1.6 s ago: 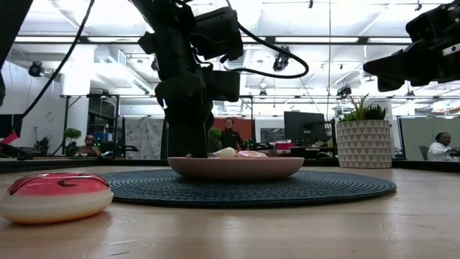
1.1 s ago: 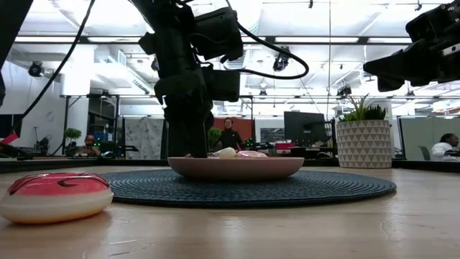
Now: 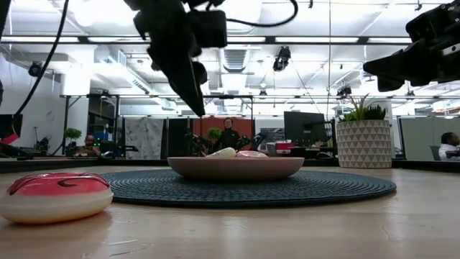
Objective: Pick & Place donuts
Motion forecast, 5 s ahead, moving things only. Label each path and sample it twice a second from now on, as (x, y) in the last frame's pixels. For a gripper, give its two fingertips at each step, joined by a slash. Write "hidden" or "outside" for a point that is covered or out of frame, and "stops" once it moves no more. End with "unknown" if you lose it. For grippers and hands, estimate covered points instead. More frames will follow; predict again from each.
robot's left gripper: (204, 112)/(197, 102) (184, 100)/(164, 86) (124, 71)/(55, 45) (66, 20)/outside outside (96, 56)/outside (116, 135)/(4, 136) (108, 171)/(6, 185) (108, 178)/(7, 196) (115, 181)/(17, 200) (115, 191)/(17, 212)

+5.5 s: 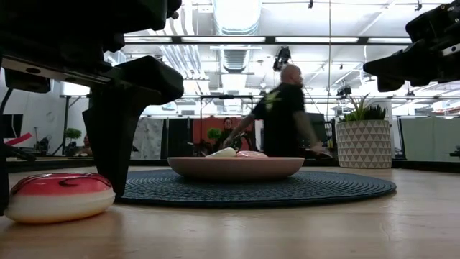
red-iced donut with chocolate drizzle: (60, 198) (60, 198) (63, 197) (91, 173) (213, 112) (247, 112) (246, 119) (238, 141) (230, 155) (226, 162) (226, 163)
robot's left gripper: (114, 191)/(15, 213) (107, 193)/(30, 209) (109, 193)/(40, 207) (128, 172)/(76, 179) (226, 117)/(212, 113) (251, 115)/(249, 112) (250, 121)/(249, 119) (242, 142)/(241, 142) (233, 158)/(232, 158) (234, 165)/(232, 164) (234, 165)/(233, 164)

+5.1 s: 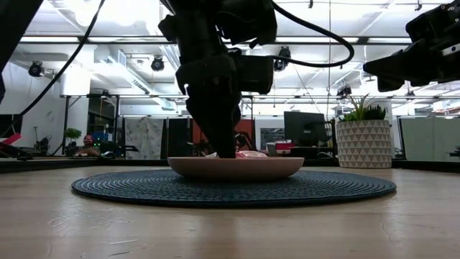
robot's left gripper: (235, 165)/(233, 163) (235, 165)/(233, 163) (235, 164)/(233, 164) (235, 164)/(233, 164) (236, 164)/(234, 163) (236, 164)/(234, 163) (237, 154)/(235, 151) (247, 140)/(247, 134) (242, 119)/(242, 113) (232, 118)/(232, 118) (199, 100)/(199, 100)

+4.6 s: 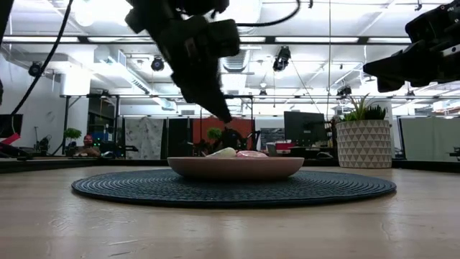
robot's left gripper: (230, 115)/(230, 115) (191, 96)/(191, 96) (160, 82)/(160, 82) (141, 83)/(141, 83) (130, 83)/(130, 83) (120, 91)/(120, 91) (114, 98)/(114, 98) (110, 92)/(110, 92) (110, 84)/(110, 84) (108, 72)/(108, 72) (107, 65)/(107, 65)

